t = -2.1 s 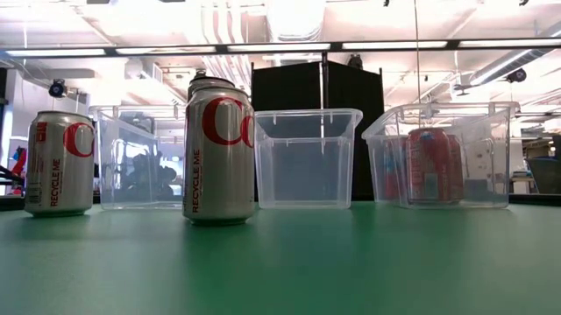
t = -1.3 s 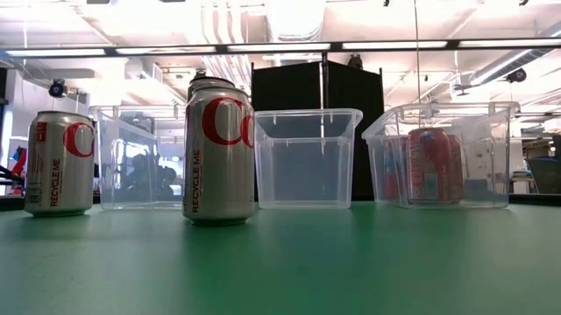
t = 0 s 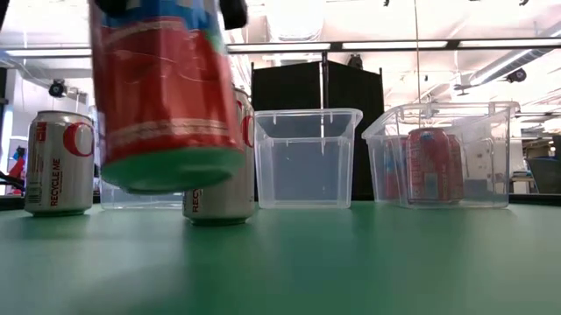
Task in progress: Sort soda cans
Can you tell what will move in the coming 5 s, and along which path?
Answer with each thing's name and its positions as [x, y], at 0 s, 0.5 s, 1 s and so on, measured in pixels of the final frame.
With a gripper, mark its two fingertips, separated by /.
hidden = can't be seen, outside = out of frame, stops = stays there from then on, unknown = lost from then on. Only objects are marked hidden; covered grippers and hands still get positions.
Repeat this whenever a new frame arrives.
red strawberry Fanta can: [165, 74] [211, 121] [240, 124] [240, 124] [240, 124] [240, 124] [240, 124] [240, 124] [264, 107] [324, 64] [384, 21]
left gripper: [116, 16]/[233, 26] [167, 92]/[261, 54] [140, 4]/[195, 37] outside [144, 11]/[162, 24] [159, 5]/[175, 13] [152, 17]/[167, 31] [148, 25]/[163, 42] [149, 24]/[163, 40] [150, 22]/[164, 38] [151, 20]/[165, 36]
right gripper: outside [440, 3]/[443, 25] [412, 0]/[443, 4] [324, 0]/[328, 5] outside outside outside outside [213, 25]/[288, 30] outside outside

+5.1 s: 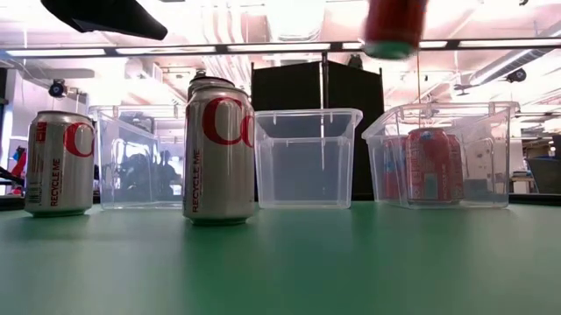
red strawberry Fanta can: [396, 12] [424, 47] [448, 76] [462, 88] [469, 94] [469, 127] [467, 144] [464, 157] [463, 165] stops
left gripper: [151, 19]/[166, 36] [155, 18]/[169, 35] [158, 18]/[172, 34] [158, 18]/[172, 34] [158, 18]/[172, 34] [158, 18]/[172, 34] [158, 18]/[172, 34] [158, 18]/[172, 34] [160, 14]/[173, 29] [165, 5]/[177, 18] [166, 2]/[177, 14]
right gripper: outside outside [430, 67]/[465, 61] [444, 81]/[479, 72] [451, 88]/[485, 77] [452, 117]/[484, 106] [437, 110]/[466, 106] [417, 94]/[443, 99] [378, 89]/[398, 97] [307, 98]/[319, 103] [280, 104]/[286, 110]

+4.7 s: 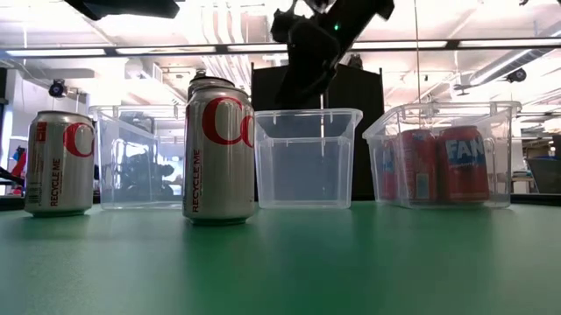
silver Diet Coke can: [219, 156] [219, 156] [219, 156] [219, 156] [219, 156] [232, 154] [265, 149] [292, 144] [293, 144] [296, 144] [281, 43]
left gripper: [167, 2]/[178, 13] [165, 2]/[176, 14] [165, 2]/[176, 14] [165, 2]/[176, 15] [153, 11]/[165, 28] [144, 22]/[158, 40] stops
right gripper: [279, 101]/[288, 105] [281, 105]/[286, 114] [280, 101]/[286, 114] [270, 36]/[278, 67] [230, 54]/[260, 76] [210, 79]/[255, 92] [239, 89]/[288, 95] [264, 95]/[317, 97] [273, 89]/[322, 92] [279, 86]/[321, 87] outside

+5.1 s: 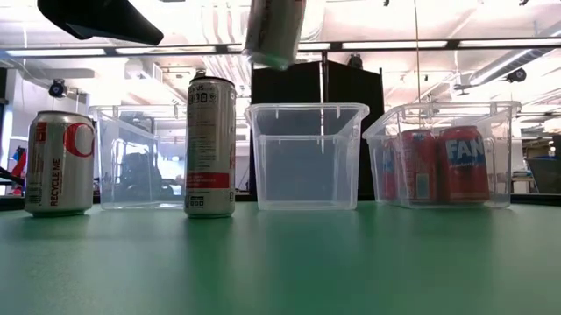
silver Diet Coke can: [277, 18] [288, 116] [290, 158] [287, 170] stops
left gripper: [146, 24]/[161, 41] [149, 22]/[163, 39] [156, 23]/[170, 40] [158, 23]/[173, 40] [158, 22]/[173, 40] outside outside outside outside outside outside
right gripper: outside [282, 98]/[296, 91] [281, 139]/[304, 135] [276, 151]/[306, 146] [281, 111]/[305, 113] [323, 22]/[328, 36] outside outside outside outside outside

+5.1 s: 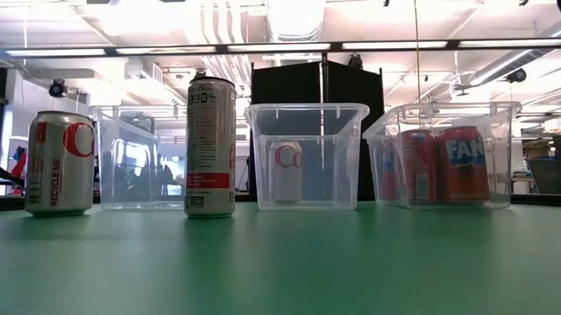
silver Diet Coke can: hidden hidden [450, 70] [397, 117] [363, 151] [366, 157] [366, 157] [341, 101] [312, 61] [321, 127] [317, 151]
right gripper: outside outside [486, 18]/[425, 13] [421, 83]/[379, 78] [370, 121]/[358, 116] [359, 112]/[373, 109] [355, 143]/[379, 131] [338, 81]/[357, 76] [316, 41]/[329, 42] [322, 116]/[328, 111] [319, 146]/[324, 139]

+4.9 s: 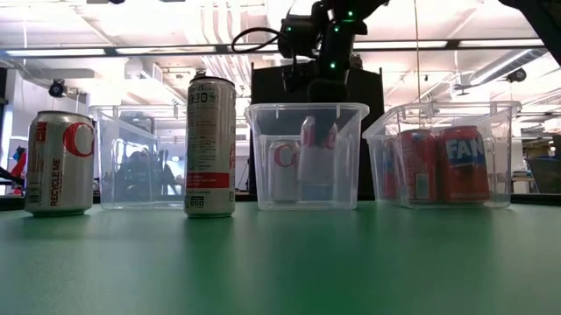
silver Diet Coke can: [318, 151] [315, 155] [316, 165] [316, 171] stops
silver Diet Coke can: [60, 164] [60, 164] [60, 164] [60, 164] [60, 164] [60, 164] [60, 164] [63, 164] [143, 66] [224, 22] [274, 44]
left gripper: outside outside outside outside [89, 37]/[90, 55] [82, 84]/[64, 94] [70, 133]/[49, 124] [75, 143]/[53, 133] outside outside [274, 20]/[249, 24]
right gripper: [320, 145]/[324, 138] [317, 149]/[323, 142] [318, 154]/[313, 143] [317, 102]/[303, 103] [314, 18]/[297, 41] outside outside outside outside outside [462, 64]/[545, 35]

